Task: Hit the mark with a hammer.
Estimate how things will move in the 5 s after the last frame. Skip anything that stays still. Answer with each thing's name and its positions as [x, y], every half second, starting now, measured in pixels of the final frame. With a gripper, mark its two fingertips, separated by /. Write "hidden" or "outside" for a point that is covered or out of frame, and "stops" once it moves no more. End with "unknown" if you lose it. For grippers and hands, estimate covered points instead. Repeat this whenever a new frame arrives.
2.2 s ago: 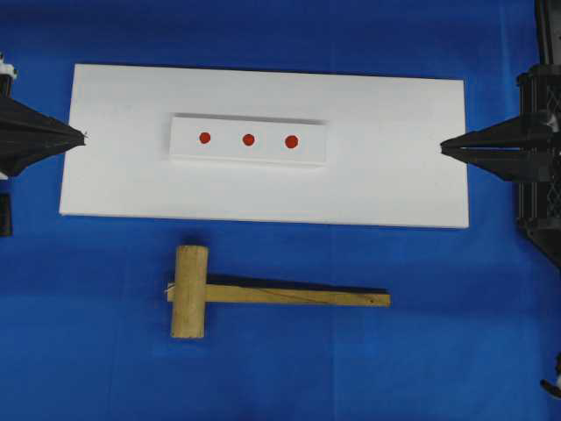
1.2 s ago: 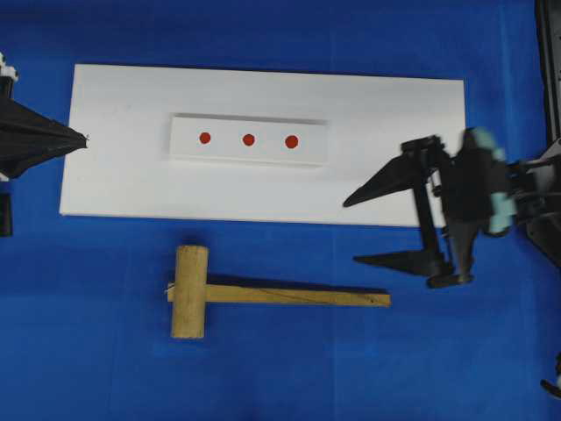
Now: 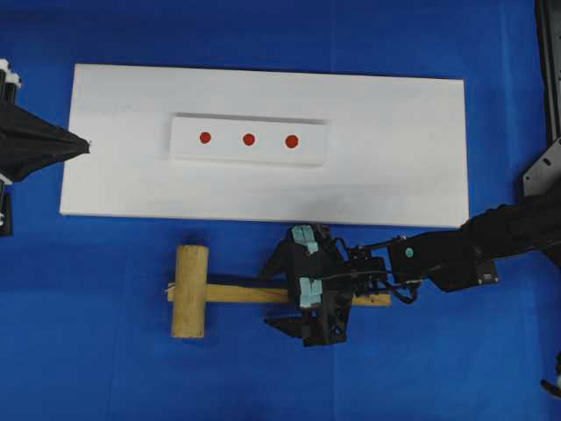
wooden mallet: [279, 294] [280, 286] [281, 279] [282, 271] [282, 211] [283, 142] [270, 133] [251, 127] stops
left gripper: [89, 143]/[89, 152] [89, 144]/[89, 152] [89, 144]/[89, 152] [89, 145]/[89, 153] [89, 145]/[89, 153] [89, 145]/[89, 153] [89, 145]/[89, 153] [89, 145]/[89, 153] [91, 131]/[89, 158] [93, 113]/[88, 169] [126, 110]/[124, 164]
right gripper: [259, 277]/[265, 321] [258, 271]/[263, 308] [257, 265]/[261, 294] [256, 260]/[259, 281] [252, 200]/[252, 220] [251, 132]/[250, 152] [237, 121]/[240, 144] [224, 113]/[234, 136] stops

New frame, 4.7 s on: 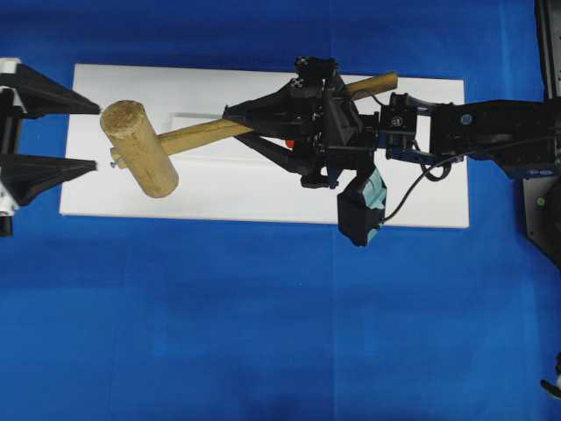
wooden mallet: [251, 127] [251, 127] [251, 126] [251, 124] [249, 128] [250, 133] [252, 141] [252, 142] [252, 143] [258, 144] [267, 145]
left gripper: [100, 110]/[96, 165] [149, 110]/[149, 164] [177, 115]/[177, 161] [177, 123]/[177, 159] [175, 124]/[177, 160] [175, 130]/[175, 168] [175, 137]/[174, 176] [175, 138]/[173, 176] [174, 137]/[173, 176] [155, 125]/[153, 174] [124, 111]/[122, 172]
right gripper: [224, 113]/[234, 136] [224, 113]/[234, 136] [224, 111]/[234, 134] [224, 105]/[233, 134] [222, 104]/[232, 147] [238, 111]/[245, 164] [243, 111]/[248, 163] [244, 131]/[247, 151] [244, 133]/[247, 151] [250, 135]/[252, 151] [260, 136]/[261, 152]

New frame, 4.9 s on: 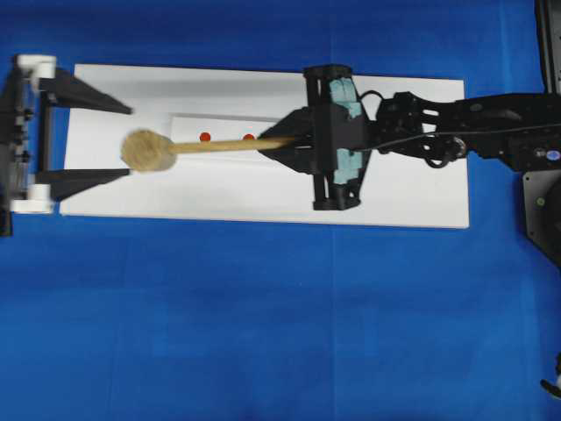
wooden mallet: [265, 145] [279, 146] [287, 107] [289, 114] [291, 126] [320, 117] [341, 118] [348, 132] [379, 116] [388, 132] [383, 144]
left gripper: [132, 111]/[131, 172] [88, 113]/[86, 175] [75, 114]/[74, 175] stops
right gripper: [258, 136]/[259, 152] [272, 138]/[272, 153] [282, 100]/[280, 115] [287, 107]/[284, 122] [291, 120]/[288, 135] [318, 111]/[314, 126] [339, 112]/[334, 128] [348, 127]/[343, 142] [380, 111]/[373, 127] [388, 128]/[382, 142] [381, 139]/[375, 154]

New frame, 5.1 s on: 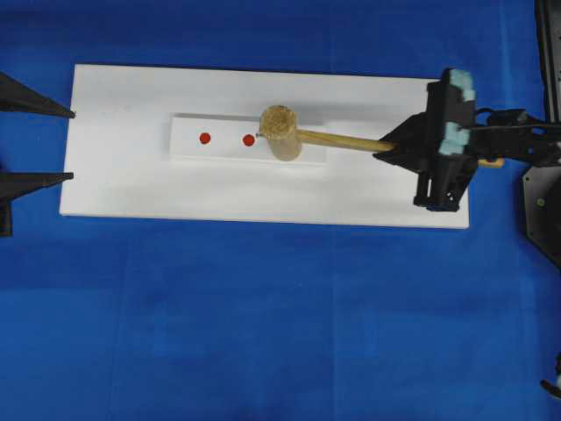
wooden mallet: [381, 146] [381, 131] [318, 130] [282, 135] [261, 140] stops
left gripper: [75, 114]/[74, 175] [75, 114]/[74, 175] [75, 114]/[74, 175] [79, 111]/[78, 171] [95, 108]/[97, 168] [154, 111]/[156, 168] [172, 117]/[174, 164] [190, 122]/[191, 160] [195, 123]/[195, 159] [193, 124]/[195, 159] [187, 135]/[193, 162]
right gripper: [379, 140]/[373, 155] [379, 125]/[373, 142] [320, 123]/[316, 140] [285, 128]/[281, 145] [263, 133]/[259, 149] [263, 133]/[259, 149] [263, 133]/[259, 150] [263, 133]/[259, 150] [263, 133]/[261, 157] [258, 121]/[257, 165] [254, 117]/[254, 167]

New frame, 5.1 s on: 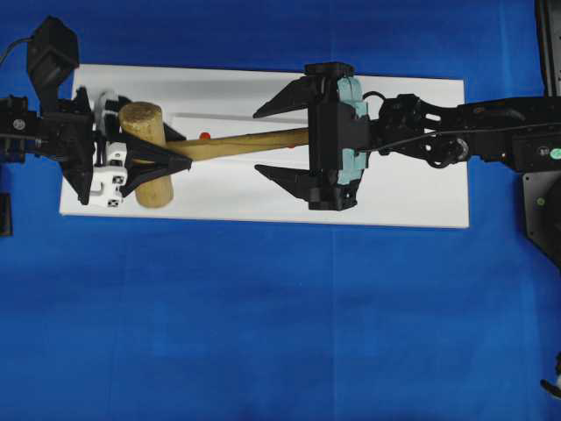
wooden mallet: [259, 145] [258, 152] [257, 159] [256, 163] [256, 163] [256, 163] [263, 165] [274, 168] [280, 204] [282, 268] [285, 296]
left gripper: [186, 139]/[192, 163] [189, 151]/[193, 168] [191, 163]/[195, 173] [192, 170]/[195, 175] [190, 169]/[193, 175] [188, 169]/[191, 175] [162, 164]/[166, 175] [121, 157]/[128, 173] [98, 136]/[106, 166] [96, 109]/[101, 154] [92, 100]/[96, 147]
right gripper: [253, 117]/[254, 167] [254, 121]/[256, 168] [255, 125]/[258, 169] [255, 130]/[260, 170] [256, 138]/[261, 170] [257, 146]/[262, 169] [265, 152]/[268, 172] [277, 156]/[278, 176] [283, 191]/[282, 213] [285, 255]/[283, 277] [288, 285]/[287, 305]

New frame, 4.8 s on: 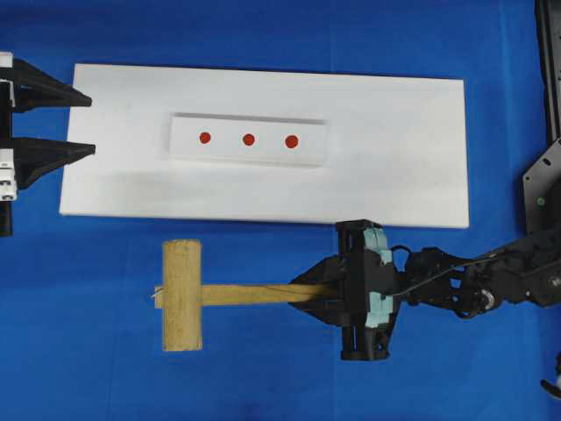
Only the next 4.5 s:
left gripper: [92, 102]/[96, 149] [91, 98]/[96, 145] [90, 97]/[96, 143] [90, 97]/[96, 144] [90, 97]/[96, 144] [87, 97]/[92, 144] [80, 97]/[84, 144] [76, 97]/[80, 146] [72, 97]/[76, 148] [64, 105]/[65, 159]
right gripper: [289, 282]/[288, 303] [285, 287]/[285, 308] [283, 288]/[283, 307] [282, 284]/[282, 303] [280, 278]/[280, 307] [275, 259]/[275, 306] [269, 237]/[269, 291] [301, 183]/[299, 238] [344, 119]/[340, 175] [404, 100]/[400, 157]

